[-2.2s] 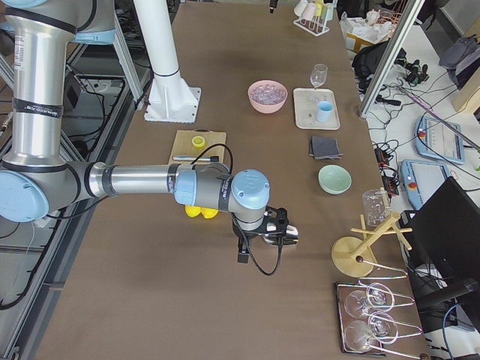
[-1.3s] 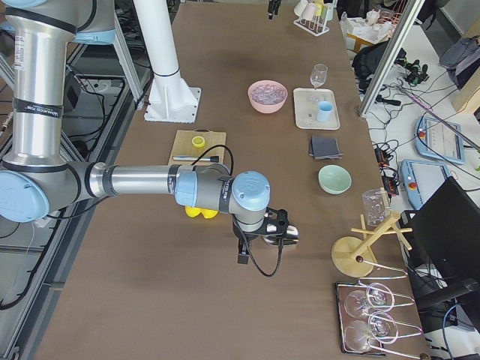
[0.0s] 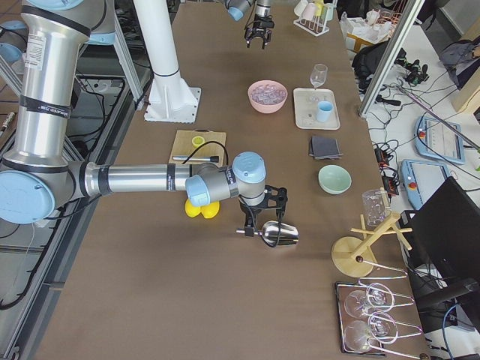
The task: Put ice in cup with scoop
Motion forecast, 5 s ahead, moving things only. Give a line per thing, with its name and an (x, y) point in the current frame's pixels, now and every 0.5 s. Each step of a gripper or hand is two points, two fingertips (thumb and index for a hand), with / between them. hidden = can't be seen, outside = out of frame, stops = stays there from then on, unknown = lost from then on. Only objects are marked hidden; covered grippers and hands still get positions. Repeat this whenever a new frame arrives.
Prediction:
metal scoop: (276, 233) (276, 233) (276, 233) (276, 233) (276, 233) (276, 233) (276, 233) (275, 230) (274, 226) (274, 216) (276, 193)
robot's left gripper: (264, 47)/(250, 47) (264, 57)/(250, 56) (262, 66)/(247, 65) (260, 76)/(245, 75) (263, 83)/(248, 83) (266, 83)/(251, 83) (270, 81)/(254, 83) (272, 78)/(257, 79) (275, 80)/(259, 81) (277, 84)/(261, 85) (276, 86)/(260, 87)
robot's right gripper: (255, 208)/(251, 232) (254, 213)/(251, 236) (251, 219)/(248, 241) (248, 220)/(246, 240) (246, 223)/(245, 238) (245, 225)/(244, 240) (243, 224)/(242, 239) (241, 230)/(240, 236) (240, 226)/(240, 231) (239, 219)/(239, 224) (243, 204)/(244, 209)

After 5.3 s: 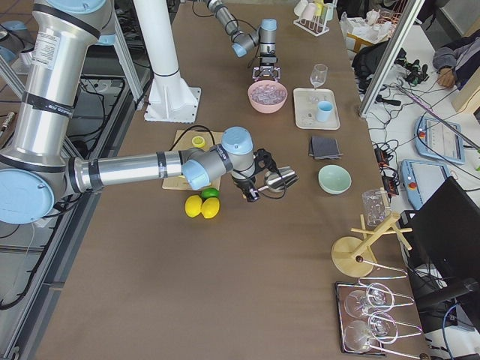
metal scoop: (277, 181) (275, 162) (273, 143) (270, 127) (266, 117) (266, 108) (267, 101) (269, 94) stops
human hand: (440, 78)/(439, 84) (440, 78)/(439, 84) (440, 78)/(439, 84) (440, 78)/(439, 84) (440, 78)/(439, 84) (443, 79)/(443, 85) (448, 81)/(450, 87) (453, 82)/(457, 89) stops
robot's right gripper: (247, 195)/(250, 199) (256, 173)/(260, 176) (264, 160)/(269, 162) (260, 140)/(265, 141) (256, 130)/(261, 130) (257, 126)/(262, 126) (261, 116)/(266, 116) (264, 107)/(269, 108) stops

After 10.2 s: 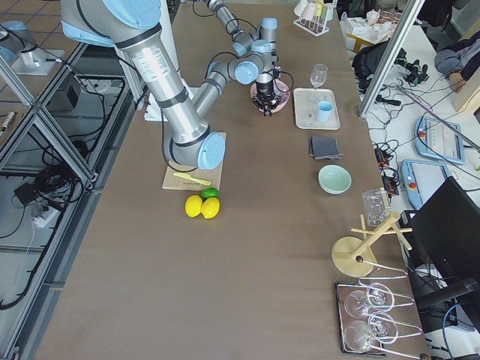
metal scoop: (270, 98) (269, 98) (268, 99) (268, 99) (270, 100) (278, 102) (288, 106) (298, 110) (306, 112) (312, 112) (316, 109)
robot's left gripper: (276, 85)/(261, 86) (276, 85)/(261, 86) (277, 85)/(261, 85) (277, 85)/(261, 85) (277, 85)/(261, 85) (277, 85)/(261, 85) (277, 84)/(261, 85) (277, 84)/(261, 85) (277, 84)/(261, 85) (278, 81)/(262, 82) (276, 73)/(260, 73)
robot's right gripper: (265, 115)/(270, 115) (262, 118)/(266, 118) (258, 115)/(262, 115) (258, 115)/(262, 116) (259, 117)/(263, 118) (261, 116)/(265, 117) (266, 115)/(271, 116) (277, 126)/(281, 128) (283, 134)/(286, 136) (290, 125)/(294, 128) (296, 118)/(300, 121)

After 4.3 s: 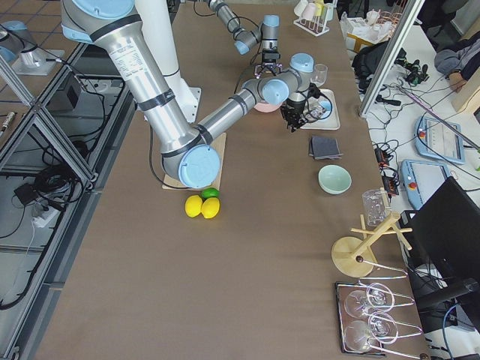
metal scoop: (311, 113) (314, 110) (317, 108) (319, 107) (321, 106) (321, 106) (321, 106) (315, 122) (308, 141) (301, 161) (292, 181)
robot's left gripper: (277, 83)/(262, 84) (277, 77)/(261, 76) (273, 65)/(257, 65) (272, 55)/(258, 55) (274, 44)/(261, 45) (279, 18)/(271, 22) outside/(273, 2) outside stops
robot's right gripper: (288, 130)/(291, 132) (294, 121)/(298, 123) (297, 117)/(301, 119) (299, 114)/(303, 116) (303, 113)/(307, 115) (304, 111)/(308, 113) (304, 111)/(308, 113) (304, 110)/(308, 112) (288, 125)/(292, 127) (269, 160)/(270, 163) (251, 190)/(250, 194)

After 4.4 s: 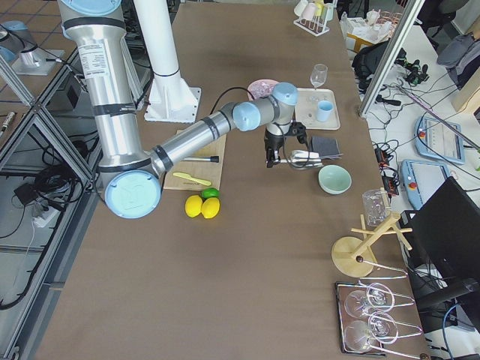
metal scoop: (301, 159) (293, 179) (285, 200) (279, 214) stops
robot's right gripper: (271, 156)/(272, 159) (252, 188)/(252, 192) (244, 202)/(244, 207) (243, 209)/(242, 214) (243, 210)/(243, 215) (244, 204)/(243, 217) (245, 197)/(244, 217) (248, 208)/(251, 231) (245, 228)/(249, 254) (247, 235)/(247, 261) (248, 235)/(248, 261)

